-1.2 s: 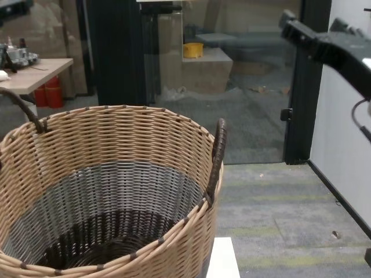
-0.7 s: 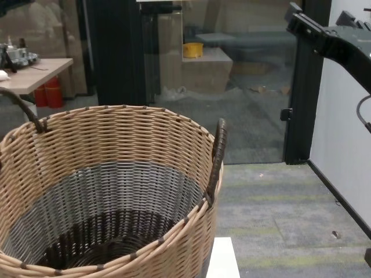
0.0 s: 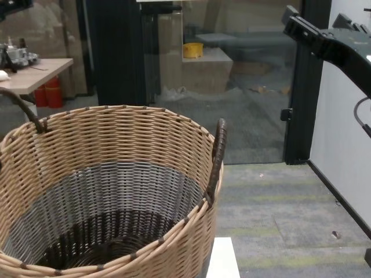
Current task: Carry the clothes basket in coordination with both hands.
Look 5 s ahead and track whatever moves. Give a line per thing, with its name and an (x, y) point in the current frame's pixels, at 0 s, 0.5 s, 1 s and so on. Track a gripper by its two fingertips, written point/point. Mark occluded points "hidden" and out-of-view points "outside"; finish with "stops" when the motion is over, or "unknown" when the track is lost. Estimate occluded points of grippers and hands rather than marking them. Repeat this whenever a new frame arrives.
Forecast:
robot's left gripper: outside outside outside outside outside outside outside outside outside/(39, 18) (14, 90)/(58, 108) (17, 131)/(60, 154)
robot's right gripper: (284, 10)/(329, 17) (284, 10)/(329, 17) (283, 10)/(329, 17) (283, 10)/(329, 17) (283, 10)/(329, 17) (283, 10)/(329, 17) (283, 10)/(329, 17) (284, 12)/(329, 19) (290, 44)/(335, 44) (316, 111)/(360, 98) (345, 152)/outside

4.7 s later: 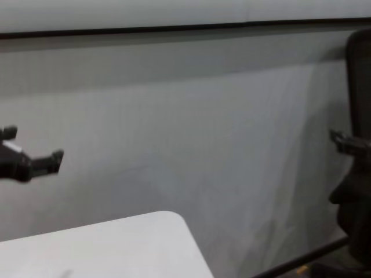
robot's left gripper: (16, 114)/(60, 136) (16, 132)/(59, 155) (16, 129)/(59, 152) stops
robot's right gripper: (330, 133)/outside (349, 156)/outside stops

